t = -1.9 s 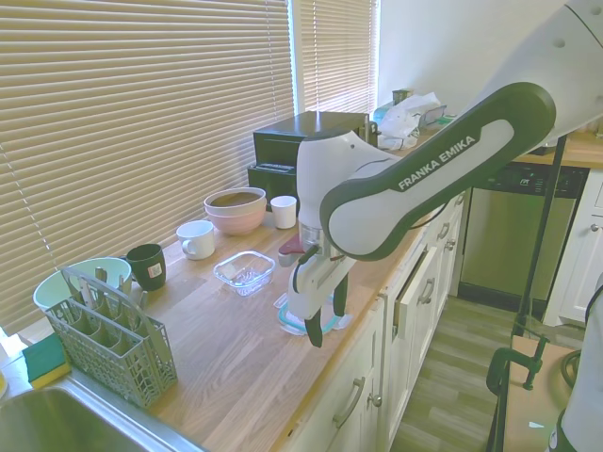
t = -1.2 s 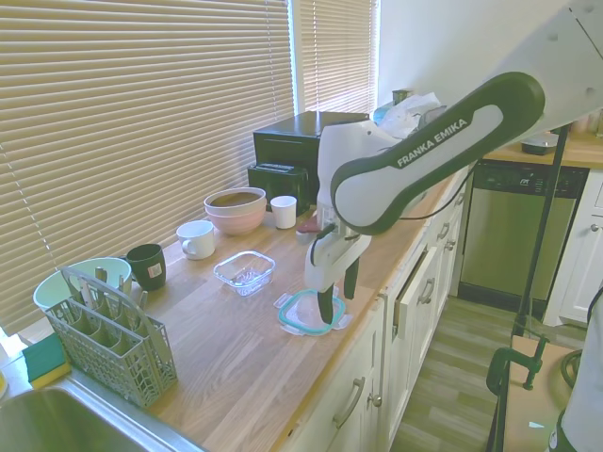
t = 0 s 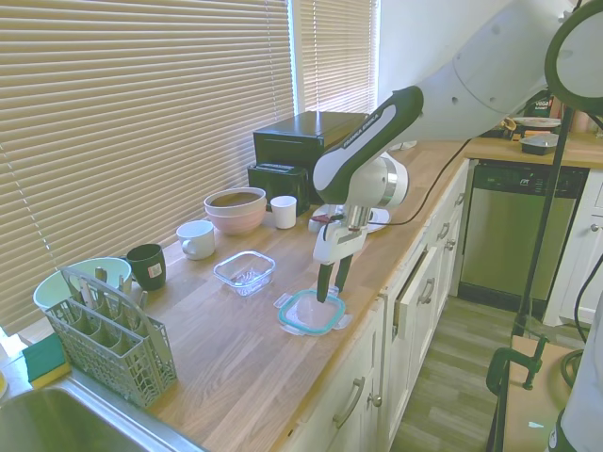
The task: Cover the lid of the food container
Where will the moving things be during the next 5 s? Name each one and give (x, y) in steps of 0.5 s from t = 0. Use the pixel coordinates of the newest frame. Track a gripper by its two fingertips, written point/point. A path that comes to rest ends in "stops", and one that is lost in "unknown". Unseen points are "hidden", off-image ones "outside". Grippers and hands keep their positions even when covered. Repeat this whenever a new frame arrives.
clear lid with teal rim: (312, 313) (310, 313) (309, 314) (309, 314) (308, 315) (307, 317) (306, 318) (304, 319) (307, 318) (316, 308) (328, 285)
gripper: (337, 290)/(323, 299) (331, 293)/(316, 301) (324, 290)/(309, 296) (324, 290)/(309, 296) (324, 291)/(309, 298) (325, 292)/(309, 299) (325, 296)/(313, 301) (325, 301)/(319, 303) (322, 301)/(322, 301) (330, 275)/(330, 275) (337, 252)/(337, 252)

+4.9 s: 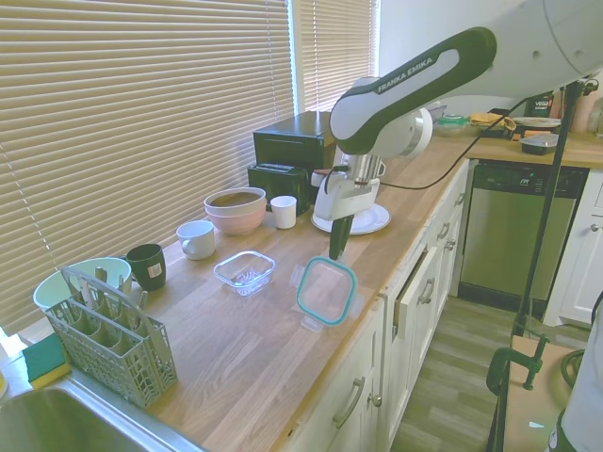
clear lid with teal rim: (326, 291) (333, 270) (331, 249) (322, 230) (311, 223) (299, 223) (289, 225) (285, 224) (284, 221) (278, 226) (269, 229)
gripper: (336, 256)/(336, 256) (341, 245)/(341, 245) (333, 219)/(333, 219) (322, 198)/(322, 198) (308, 186)/(308, 186) (294, 191)/(294, 191) (282, 193)/(282, 193) (283, 192)/(283, 192) (281, 192)/(281, 192) (277, 195)/(277, 195) (262, 197)/(262, 197)

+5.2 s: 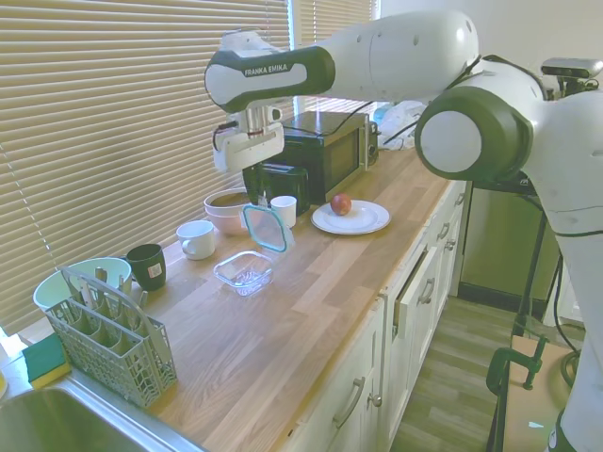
clear lid with teal rim: (265, 229) (255, 235) (244, 241) (240, 249) (239, 259) (238, 268) (245, 267) (252, 266) (251, 264) stops
gripper: (258, 199)/(258, 199) (240, 206)/(240, 206) (224, 224)/(224, 224) (212, 235)/(212, 235) (215, 247)/(215, 247) (210, 266)/(210, 266) (221, 273)/(221, 273) (227, 275)/(227, 275) (224, 270)/(224, 270) (225, 269)/(225, 269) (225, 261)/(219, 268)

